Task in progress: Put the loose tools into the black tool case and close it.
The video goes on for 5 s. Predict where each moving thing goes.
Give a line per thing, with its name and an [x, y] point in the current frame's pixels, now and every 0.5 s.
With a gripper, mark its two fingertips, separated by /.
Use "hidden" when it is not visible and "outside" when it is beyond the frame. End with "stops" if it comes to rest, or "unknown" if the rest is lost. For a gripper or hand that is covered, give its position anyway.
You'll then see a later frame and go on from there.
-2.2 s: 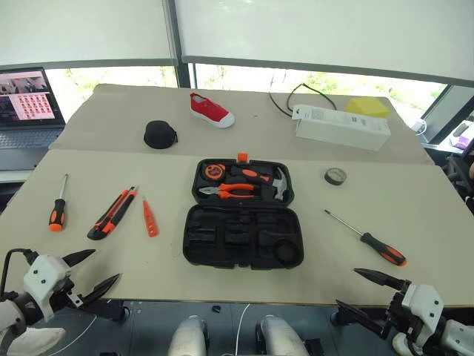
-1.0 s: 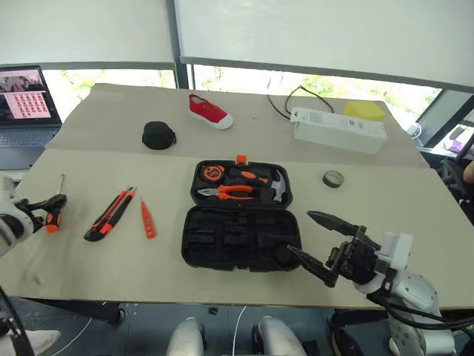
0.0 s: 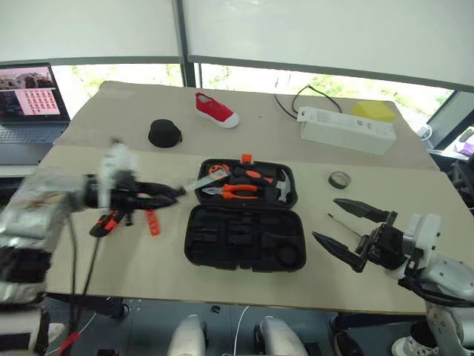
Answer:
orange-capped black screwdriver: [178, 191] [224, 216] [234, 211] [231, 209] [238, 206] [237, 213] [237, 211] [240, 212] [237, 212] [233, 212] [232, 212]
black and orange screwdriver: [378, 248] [377, 247] [378, 248] [378, 248] [379, 248] [380, 249] [381, 249] [381, 249] [379, 248] [376, 244] [352, 234]
left gripper: [185, 191]/[178, 201] [223, 214]/[220, 220] [236, 209]/[232, 215] [232, 206]/[229, 213] [237, 203]/[235, 210] [236, 208]/[233, 219] [239, 205]/[237, 219] [243, 210]/[240, 215] [213, 200]/[214, 222] [191, 220]/[193, 260] [186, 237]/[190, 280]
right gripper: [333, 200]/[312, 232] [330, 205]/[312, 239] [329, 211]/[311, 244] [327, 210]/[309, 242] [324, 209]/[306, 242] [322, 208]/[304, 240] [321, 208]/[302, 239] [322, 208]/[302, 238] [364, 230]/[338, 255] [415, 263]/[384, 283] [397, 259]/[373, 277]

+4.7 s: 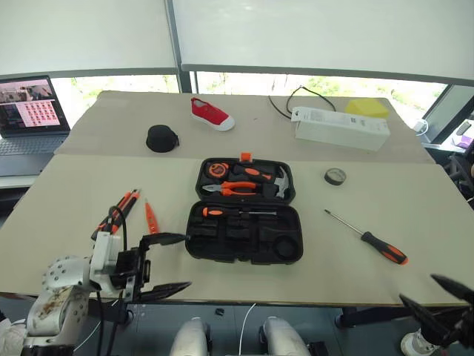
black and orange screwdriver: [374, 243] [337, 228] [300, 213] [258, 215] [259, 220] [267, 221] [267, 221] [264, 221] stops
roll of black tape: [335, 177] hidden hidden [344, 177] [345, 176] [344, 176] [341, 175] [339, 174] stops
left gripper: [190, 237]/[192, 283] [184, 236]/[188, 279] [177, 235]/[185, 275] [167, 231]/[179, 268] [165, 231]/[181, 266] [169, 233]/[184, 268] [170, 231]/[184, 267] [169, 232]/[183, 268] [168, 233]/[183, 268] [74, 256]/[104, 269] [95, 229]/[127, 233]
right gripper: [430, 275]/[399, 294] [376, 249]/[355, 266] [321, 223]/[311, 238] [267, 210]/[267, 224] [265, 213]/[267, 225] [276, 214]/[276, 227] [277, 198]/[274, 223] [263, 206]/[262, 221] [249, 214]/[250, 218] [307, 210]/[301, 232] [314, 187]/[306, 222]

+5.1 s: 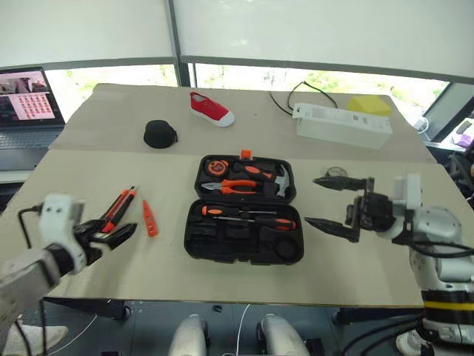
orange voltage tester pen: [149, 218] [150, 217] [169, 218] [189, 218] [212, 218] [219, 221] [226, 223] [225, 225] [226, 225] [224, 225] [221, 225]
roll of black tape: [336, 175] [340, 176] [343, 177] [346, 177] [344, 177] [346, 177] [347, 178] [346, 177] [345, 177] [342, 176] [340, 176]
left gripper: [106, 221]/[137, 224] [147, 208]/[173, 209] [169, 209]/[186, 214] [192, 210]/[199, 219] [216, 210]/[217, 222] [225, 208]/[225, 225] [233, 207]/[232, 227] [228, 197]/[228, 219] [227, 209]/[226, 221] [218, 213]/[218, 218] [68, 246]/[101, 259]
right gripper: [313, 181]/[304, 219] [299, 182]/[293, 220] [305, 185]/[300, 224] [312, 189]/[306, 228] [316, 200]/[311, 239] [315, 205]/[310, 243] [313, 209]/[308, 246] [312, 214]/[306, 249] [311, 210]/[303, 246] [312, 205]/[303, 241] [320, 197]/[307, 234]

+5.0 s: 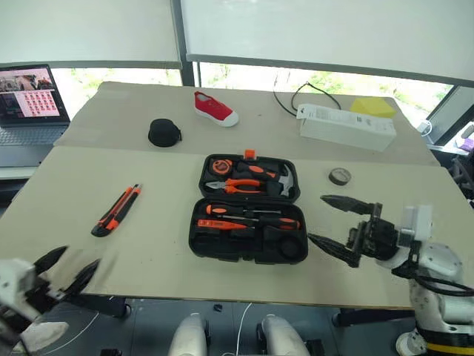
orange and black utility knife: [117, 211] [118, 210] [113, 213] [203, 232] [234, 238] [237, 242] [239, 248] [241, 249] [241, 249] [239, 249] [237, 249]
left gripper: [68, 246]/[101, 259] [67, 215]/[96, 222] [113, 204]/[128, 208] [205, 223]/[208, 241] [235, 230]/[234, 248] [238, 233]/[236, 251] [246, 218]/[245, 253] [249, 234]/[247, 249] [238, 232]/[238, 241] [206, 203]/[213, 225] [175, 185]/[186, 212]
right gripper: [320, 197]/[307, 234] [300, 202]/[289, 243] [298, 211]/[286, 248] [327, 222]/[319, 264] [337, 228]/[328, 271] [338, 223]/[328, 266] [334, 221]/[323, 263] [333, 221]/[321, 261] [350, 224]/[333, 259] [393, 229]/[365, 250] [424, 226]/[386, 236]

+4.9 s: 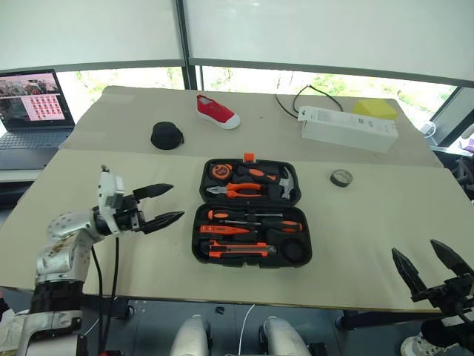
orange-capped black screwdriver: [238, 215] [234, 215] [237, 216] [236, 216] [236, 216] [237, 215] [237, 215] [238, 215] [236, 216] [234, 218] [233, 227]
black and orange screwdriver: [268, 225] [265, 224] [268, 225] [267, 225] [267, 225] [268, 225] [268, 225] [270, 225] [268, 225] [265, 229] [265, 239]
orange voltage tester pen: [224, 230] [220, 231] [222, 232] [221, 231] [221, 231] [222, 231] [223, 231] [224, 231] [222, 231] [218, 234] [218, 244]
orange and black utility knife: [238, 249] [234, 250] [237, 251] [236, 251] [236, 251] [237, 251] [237, 251] [238, 251] [236, 252] [233, 256] [232, 266]
roll of black tape: [341, 178] [336, 175] [343, 176] [343, 183] [327, 206] [311, 229] [299, 245] [297, 249] [293, 252] [290, 257] [291, 268]
black tool case: [251, 214] [247, 214] [250, 215] [249, 215] [249, 214] [250, 214] [251, 214] [252, 214] [250, 214] [247, 218] [246, 227]
left gripper: [174, 186]/[184, 212] [181, 183]/[192, 211] [191, 187]/[203, 215] [193, 193]/[204, 223] [198, 211]/[203, 246] [202, 229]/[203, 269] [202, 235]/[201, 276] [186, 211]/[194, 245] [171, 195]/[185, 216] [194, 204]/[195, 211] [184, 209]/[187, 214]
right gripper: [430, 240]/[392, 248] [392, 182]/[361, 197] [342, 170]/[326, 187] [336, 180]/[326, 192] [321, 207]/[313, 218] [306, 234]/[300, 244] [296, 248]/[292, 259] [301, 231]/[299, 247] [305, 208]/[305, 223] [296, 208]/[298, 215] [304, 209]/[301, 215]

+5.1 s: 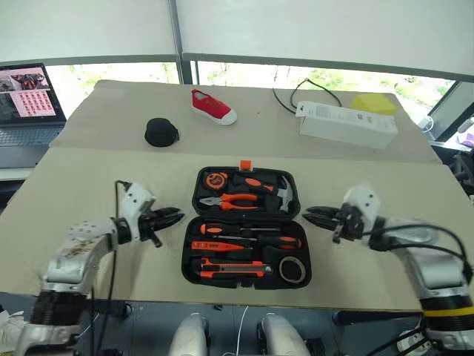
black tool case: [247, 229] [247, 229] [248, 228] [250, 227] [247, 217] [241, 248] [239, 254] [236, 237] [231, 220] stops
left gripper: [181, 210]/[184, 215] [178, 191]/[199, 200] [189, 193]/[204, 198] [199, 193]/[205, 196] [184, 194]/[188, 198] [157, 218]/[168, 232] [180, 205]/[182, 210] [191, 207]/[190, 212] [184, 208]/[184, 212] [223, 198]/[224, 201] [236, 200]/[236, 204]
right gripper: [306, 209]/[302, 215] [315, 197]/[297, 207] [308, 195]/[292, 204] [305, 196]/[294, 203] [306, 197]/[304, 202] [317, 222]/[309, 239] [304, 282]/[301, 288] [274, 262]/[273, 265] [272, 227]/[271, 230] [267, 254]/[267, 257] [258, 246]/[258, 249]

